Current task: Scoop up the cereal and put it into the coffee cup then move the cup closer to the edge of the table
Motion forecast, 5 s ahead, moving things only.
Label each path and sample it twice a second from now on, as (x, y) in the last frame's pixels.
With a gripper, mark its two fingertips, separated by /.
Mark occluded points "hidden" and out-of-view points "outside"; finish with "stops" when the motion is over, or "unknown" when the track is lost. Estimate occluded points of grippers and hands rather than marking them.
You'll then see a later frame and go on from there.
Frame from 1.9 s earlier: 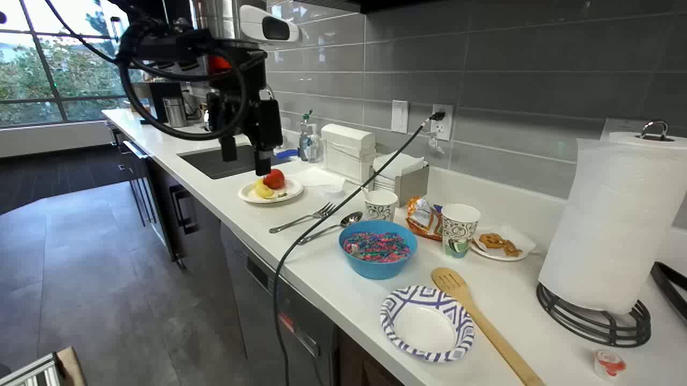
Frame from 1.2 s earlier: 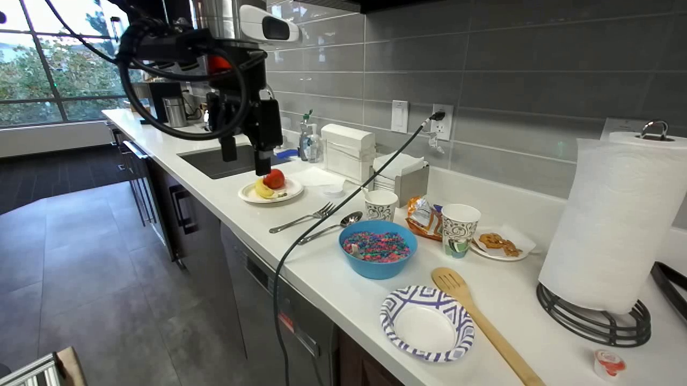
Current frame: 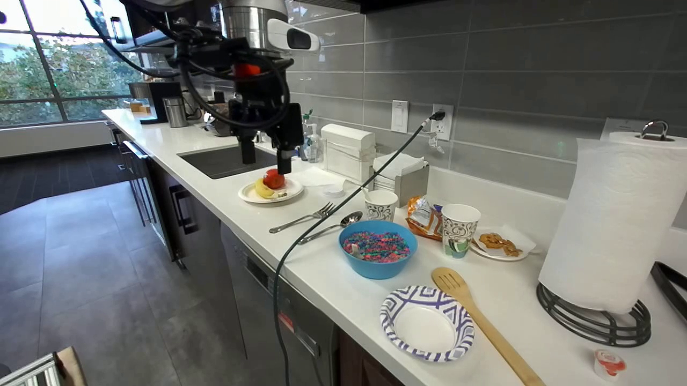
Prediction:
white plastic spoon: (353, 247) (353, 247) (353, 247) (353, 247) (353, 247) (353, 247) (356, 247) (359, 248) (356, 241) (354, 243) (356, 232)
gripper: (284, 174)/(251, 165) (326, 185)/(290, 180) (353, 207)/(313, 204) (367, 231)/(325, 226) (374, 243)/(331, 238) (374, 255)/(339, 251) (365, 258)/(354, 257) (362, 251)/(356, 251) (360, 243)/(354, 243) (349, 250)/(343, 248) (358, 246)/(353, 243)

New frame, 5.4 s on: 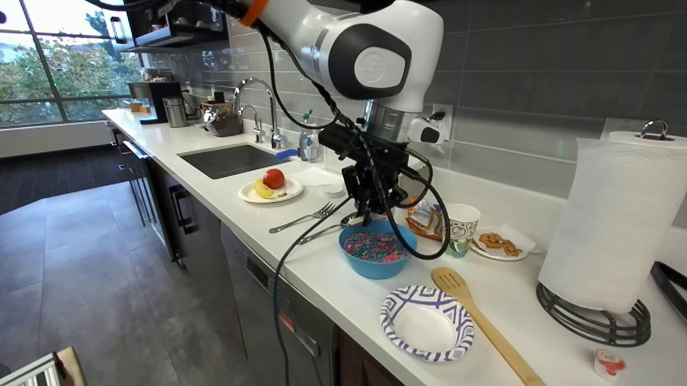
white plastic spoon: (359, 220) (382, 185) (404, 178) (422, 178) (424, 181) (429, 191) (435, 202) (440, 210) (442, 212) (446, 216) (447, 218)
gripper: (366, 225)/(361, 222) (390, 192)/(385, 189) (401, 173)/(396, 170) (410, 178)/(405, 175) (412, 181)/(407, 178) (428, 194)/(423, 192) (435, 208)/(430, 205) (434, 209)/(428, 207) (438, 208)/(433, 206) (439, 216)/(434, 214) (441, 216)/(435, 214)

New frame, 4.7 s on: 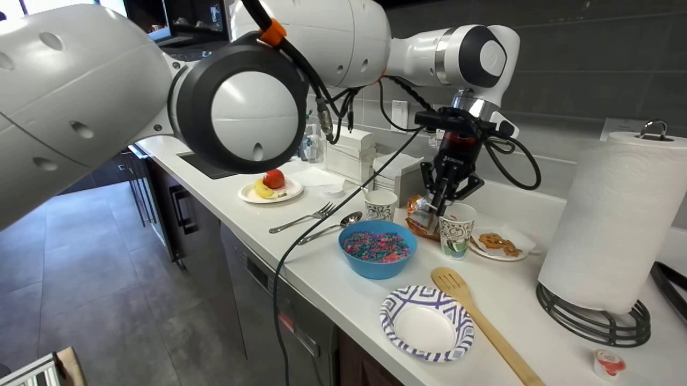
white plastic spoon: (447, 218) (448, 218) (449, 219) (451, 219) (451, 219) (451, 219) (449, 217) (448, 215) (448, 213) (463, 200) (467, 191)
patterned paper coffee cup: (456, 229) (457, 229) (458, 229) (458, 229) (458, 229) (458, 229) (457, 230) (456, 230) (456, 229) (472, 218) (477, 209)
gripper: (440, 217)/(434, 214) (441, 217)/(435, 215) (447, 219)/(430, 213) (459, 212)/(423, 198) (476, 191)/(446, 175) (492, 211)/(463, 192) (489, 222)/(464, 204) (478, 224)/(469, 217) (474, 223)/(473, 222) (491, 212)/(490, 211) (500, 200)/(499, 199)

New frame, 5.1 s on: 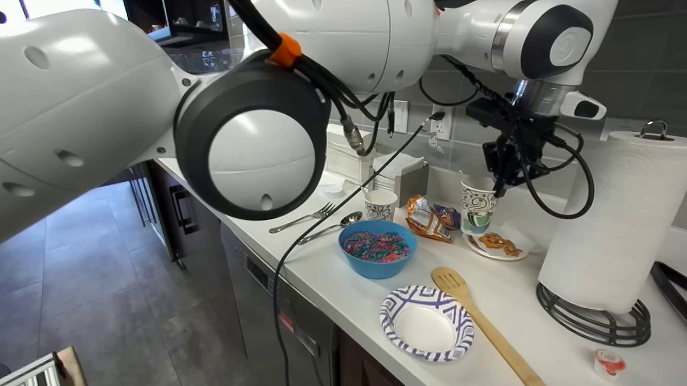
white plastic spoon: (468, 189) (464, 190) (453, 196) (453, 198) (451, 208) (449, 217) (443, 226) (433, 230) (430, 233) stops
patterned paper coffee cup: (478, 207) (473, 209) (460, 218) (460, 218) (458, 229) (455, 239) (448, 248) (437, 252) (432, 256) stops
gripper: (499, 198)/(498, 198) (495, 200)/(494, 199) (485, 208)/(484, 208) (485, 209)/(484, 208) (486, 209)/(484, 208) (487, 226)/(486, 225) (475, 242)/(473, 241) (463, 246)/(461, 245) (459, 249)/(457, 248) (457, 253)/(456, 252) (460, 255)/(453, 250)

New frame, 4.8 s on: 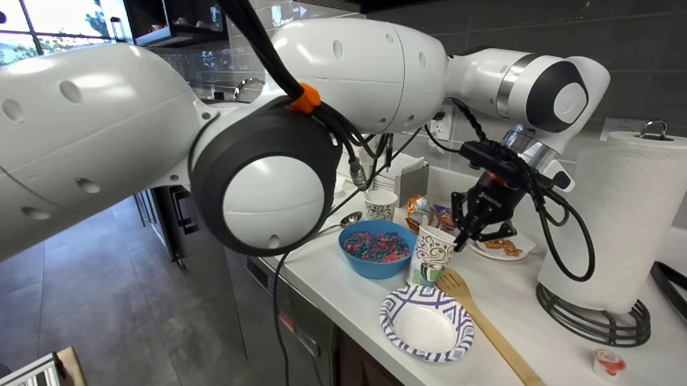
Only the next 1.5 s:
blue and white paper bowl: (426, 323) (427, 328) (429, 333) (429, 337)
gripper: (457, 253)/(456, 252) (468, 260)/(447, 244) (474, 261)/(445, 240) (488, 245)/(445, 216)

